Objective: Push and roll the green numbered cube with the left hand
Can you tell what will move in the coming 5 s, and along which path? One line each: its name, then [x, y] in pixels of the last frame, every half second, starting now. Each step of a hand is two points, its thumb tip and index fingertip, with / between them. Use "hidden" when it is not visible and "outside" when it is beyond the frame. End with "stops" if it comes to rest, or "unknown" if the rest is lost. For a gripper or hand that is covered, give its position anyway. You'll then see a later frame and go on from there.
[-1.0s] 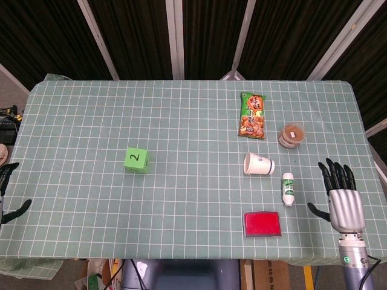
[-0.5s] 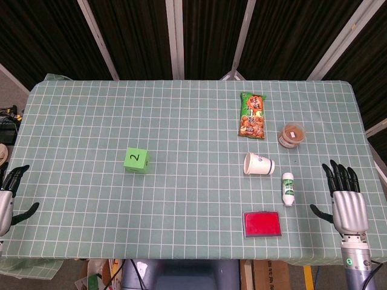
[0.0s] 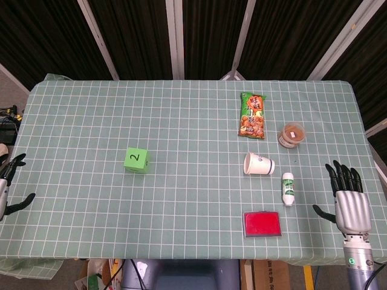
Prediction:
green numbered cube: [137, 161] [137, 161] [137, 161] [137, 161] [137, 161] [137, 161] [140, 162] [145, 163] [149, 164] [152, 162] [155, 159]
left robot hand: [34, 195]/[25, 155] [46, 178]/[56, 152] [80, 167]/[90, 152] [95, 167]/[106, 156] [104, 169]/[113, 158] [112, 173]/[122, 162] [119, 178]/[129, 167] [128, 183]/[139, 173] [136, 186]/[149, 176] [144, 183]/[156, 171] [151, 178]/[162, 166]

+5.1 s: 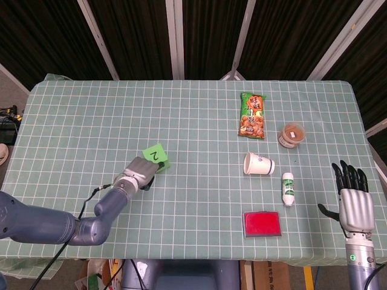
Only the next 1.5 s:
green numbered cube: [156, 158] [154, 152] stops
left robot hand: [152, 178]/[163, 165] [154, 170]/[163, 154] [154, 163]/[163, 146] [167, 160]/[177, 143]

